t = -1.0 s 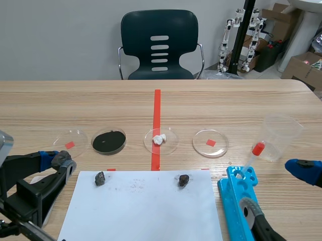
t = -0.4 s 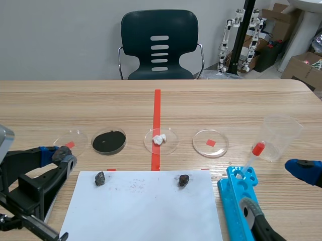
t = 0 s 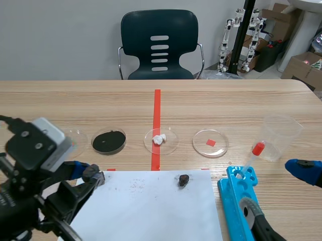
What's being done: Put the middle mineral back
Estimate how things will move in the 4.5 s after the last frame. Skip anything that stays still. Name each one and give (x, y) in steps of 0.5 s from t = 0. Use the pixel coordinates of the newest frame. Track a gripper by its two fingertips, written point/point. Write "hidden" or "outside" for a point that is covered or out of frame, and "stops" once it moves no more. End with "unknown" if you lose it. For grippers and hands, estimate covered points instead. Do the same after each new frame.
dark grey mineral rock: (91, 173) hidden hidden hidden hidden hidden (143, 180) stops
robot's left gripper: (85, 170)/(91, 174) (129, 148)/(135, 149) (147, 164)/(152, 165) (140, 175)/(145, 176) (140, 177)/(145, 179) (125, 170)/(155, 175) (126, 150)/(166, 158) (122, 154)/(162, 163) stops

